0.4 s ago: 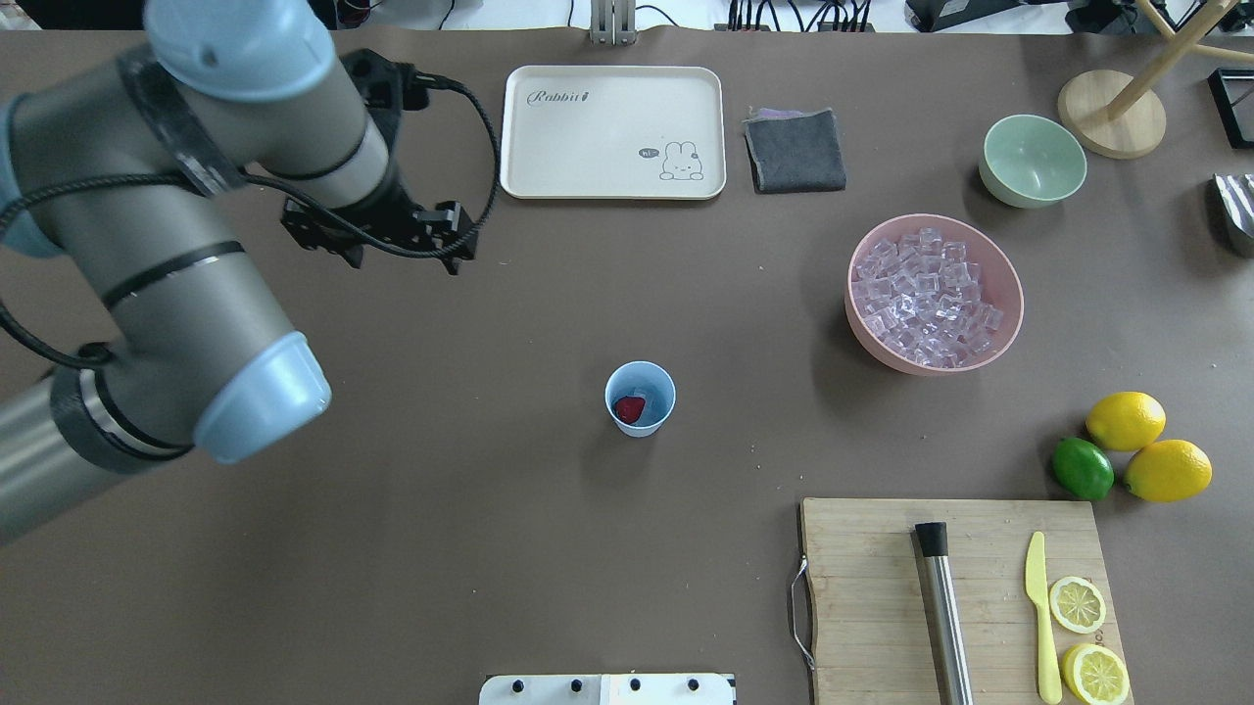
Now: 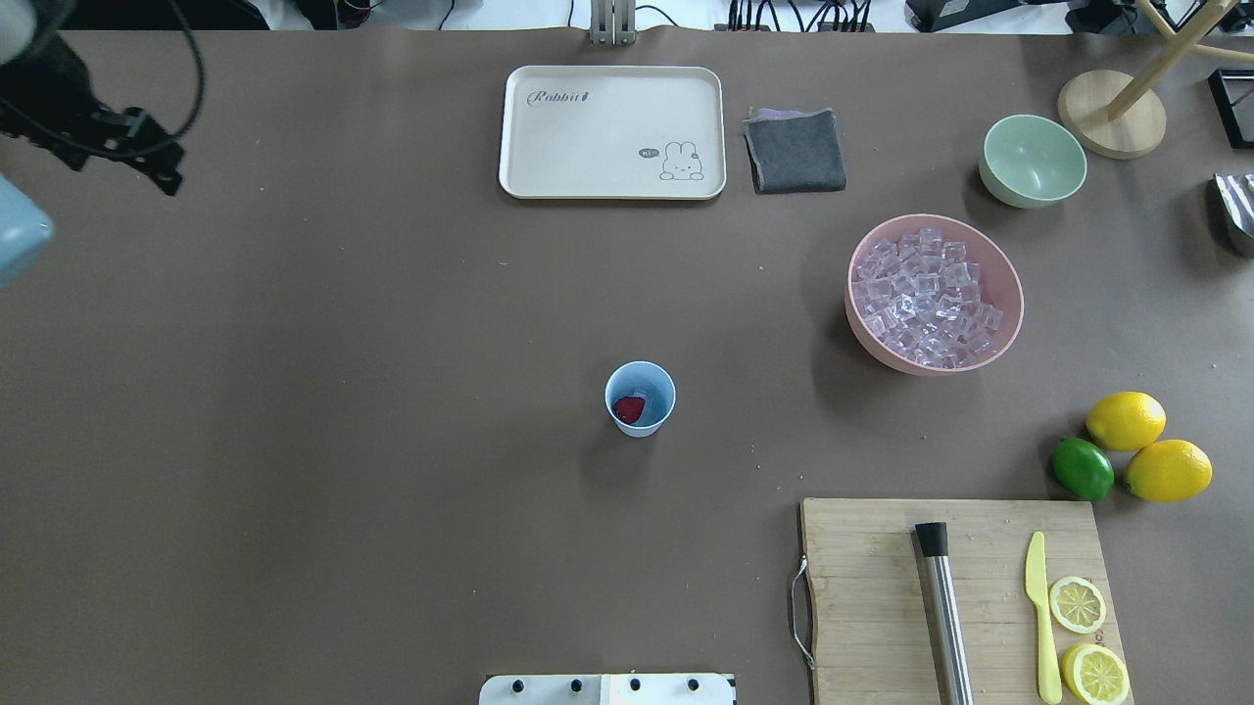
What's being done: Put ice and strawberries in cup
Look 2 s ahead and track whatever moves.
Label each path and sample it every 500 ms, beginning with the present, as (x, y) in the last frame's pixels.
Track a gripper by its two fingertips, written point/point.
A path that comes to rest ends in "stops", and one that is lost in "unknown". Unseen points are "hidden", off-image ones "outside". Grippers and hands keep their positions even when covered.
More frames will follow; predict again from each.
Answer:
robot's left gripper: (92, 159)/(178, 184) outside outside outside outside

